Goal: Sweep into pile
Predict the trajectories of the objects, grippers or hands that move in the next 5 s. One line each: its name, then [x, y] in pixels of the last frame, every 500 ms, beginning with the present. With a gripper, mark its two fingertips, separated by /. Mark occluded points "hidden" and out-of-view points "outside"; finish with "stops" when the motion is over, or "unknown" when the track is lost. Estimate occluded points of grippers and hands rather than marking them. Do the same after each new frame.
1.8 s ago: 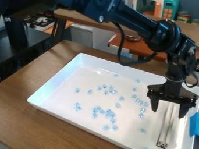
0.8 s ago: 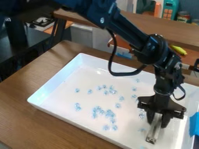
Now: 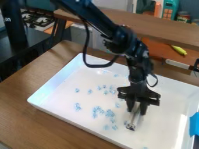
silver metal bar: [136, 113] [114, 102] [86, 97] [68, 100] [93, 106] [129, 117] [145, 128] [156, 139] [140, 133] [116, 122] [96, 113]
blue crystal beads: [107, 104] [100, 103] [87, 101] [78, 98] [77, 98] [77, 98] [77, 98] [77, 98] [77, 98] [76, 98] [72, 97]
black robot gripper: [130, 111]/[143, 115] [109, 100]/[121, 103] [84, 94]/[93, 98] [66, 97]/[75, 102] [90, 103]/[101, 108] [124, 115]/[137, 119] [139, 126]/[153, 129] [149, 136]/[164, 139] [133, 131]/[147, 134] [112, 122]/[123, 125] [93, 111]/[103, 115]

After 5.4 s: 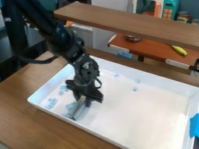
silver metal bar: [80, 106] [70, 103] [85, 106] [106, 108] [134, 106] [144, 104] [133, 99] [120, 94] [109, 91] [101, 90] [93, 89]
blue crystal beads: [68, 96] [63, 95] [62, 97] [61, 99] stops
black robot gripper: [78, 102]/[88, 107] [68, 100]/[77, 105] [82, 103]/[93, 107] [102, 105]/[114, 109] [129, 105]/[140, 108] [138, 103]/[150, 106] [128, 98]/[140, 101] [116, 93]/[127, 96] [105, 90]/[116, 92] [97, 90]/[107, 91] [88, 90]/[99, 89]

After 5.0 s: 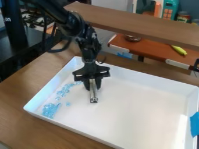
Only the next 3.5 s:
silver metal bar: [93, 89] [87, 91] [80, 94] [81, 95] [114, 97] [134, 108] [154, 119] [170, 128]
blue crystal beads: [60, 99] [59, 99] [57, 103] [55, 106] stops
white tray: [117, 106] [117, 106] [116, 108] [115, 110] stops
black robot gripper: [88, 90]/[99, 89] [82, 92]/[92, 91] [75, 96]/[86, 95] [76, 96]/[87, 94] [109, 96]/[121, 96] [127, 106]/[142, 108] [145, 117]/[164, 120] [160, 125]/[182, 129]

